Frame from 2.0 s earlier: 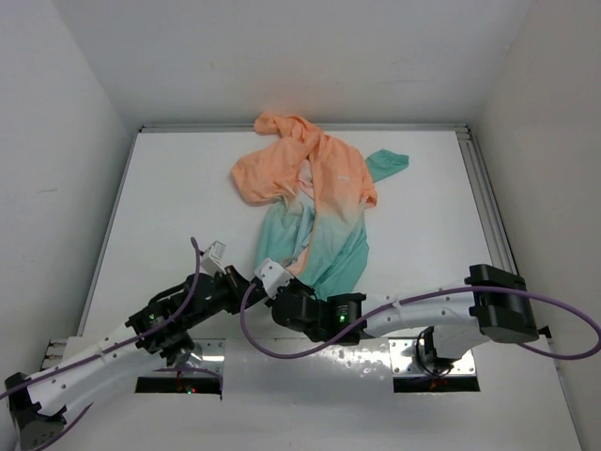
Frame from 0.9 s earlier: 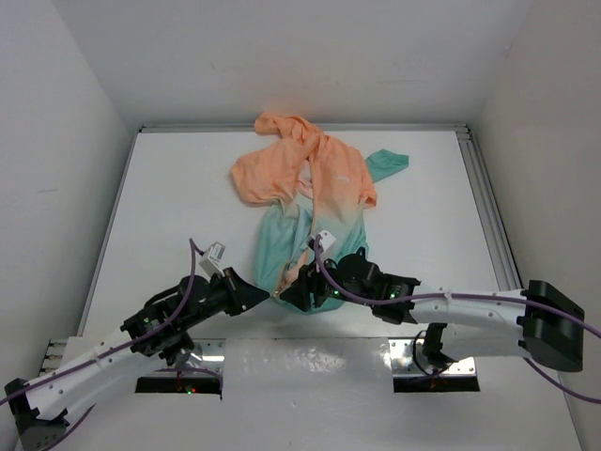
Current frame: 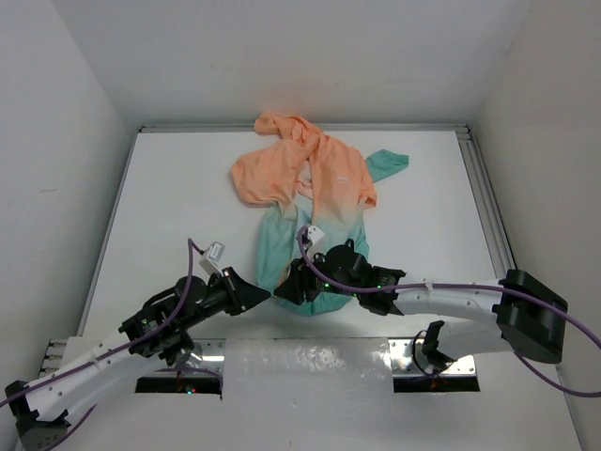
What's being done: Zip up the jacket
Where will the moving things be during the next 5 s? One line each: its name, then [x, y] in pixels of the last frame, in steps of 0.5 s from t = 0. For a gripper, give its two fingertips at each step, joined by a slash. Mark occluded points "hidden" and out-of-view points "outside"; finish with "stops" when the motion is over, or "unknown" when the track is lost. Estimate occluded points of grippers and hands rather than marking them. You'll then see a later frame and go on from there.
robot's right gripper: [276, 290]/[282, 284] [277, 287]/[280, 285] [275, 289]/[279, 286] [277, 288]/[277, 288] [280, 281]/[280, 281] [293, 258]/[293, 258] [281, 292]/[289, 283] [278, 298]/[285, 289] [278, 298]/[283, 291] [280, 295]/[282, 293] [282, 294]/[282, 294]

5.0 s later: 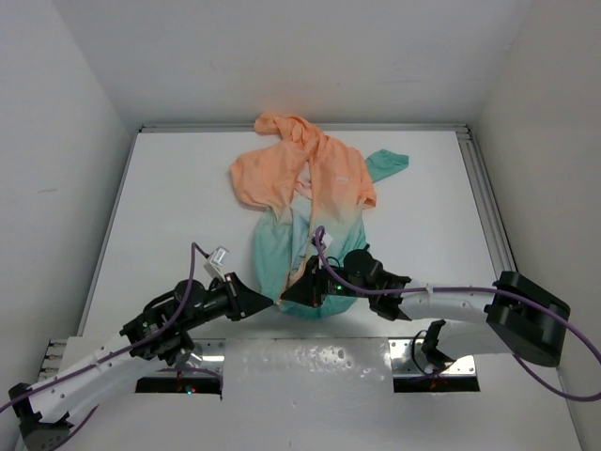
orange and teal jacket: [312, 213] [311, 215] [311, 215] [311, 215] [311, 215] [311, 215] [311, 215] [311, 215] [311, 215] [311, 215] [278, 231]
robot's left gripper: [272, 300]/[272, 300] [273, 301]/[276, 300] [278, 297]/[278, 297] [277, 296]/[277, 296] [277, 296]/[277, 296] [276, 296]/[278, 295] [276, 296]/[278, 295] [275, 294]/[278, 293] [275, 292]/[275, 292] [262, 284]/[262, 284] [181, 248]/[181, 248]
robot's right gripper: [282, 294]/[282, 294] [282, 293]/[282, 293] [283, 293]/[283, 293] [281, 295]/[283, 293] [282, 295]/[283, 294] [283, 295]/[283, 295] [284, 297]/[284, 297] [285, 298]/[285, 298] [285, 297]/[285, 297] [287, 253]/[287, 253] [355, 141]/[355, 141]

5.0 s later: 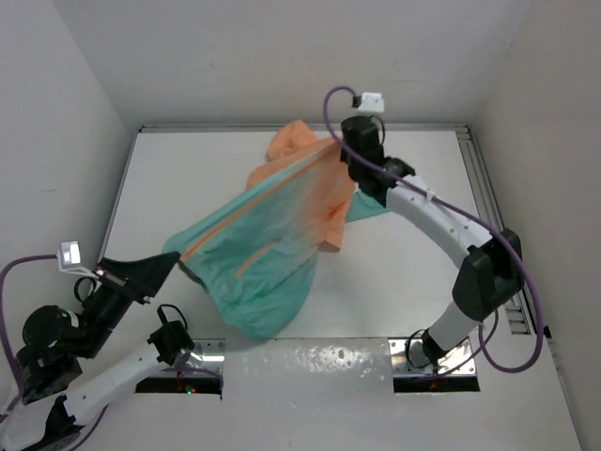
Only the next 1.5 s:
orange and teal jacket: [278, 231] [291, 239] [314, 242] [337, 245]
robot's left gripper: [181, 248]/[181, 248] [161, 251]/[161, 251] [189, 233]/[196, 230] [218, 216]/[248, 209]
robot's right gripper: [356, 141]/[356, 141] [427, 126]/[427, 126] [454, 115]/[454, 115] [390, 154]/[419, 164]

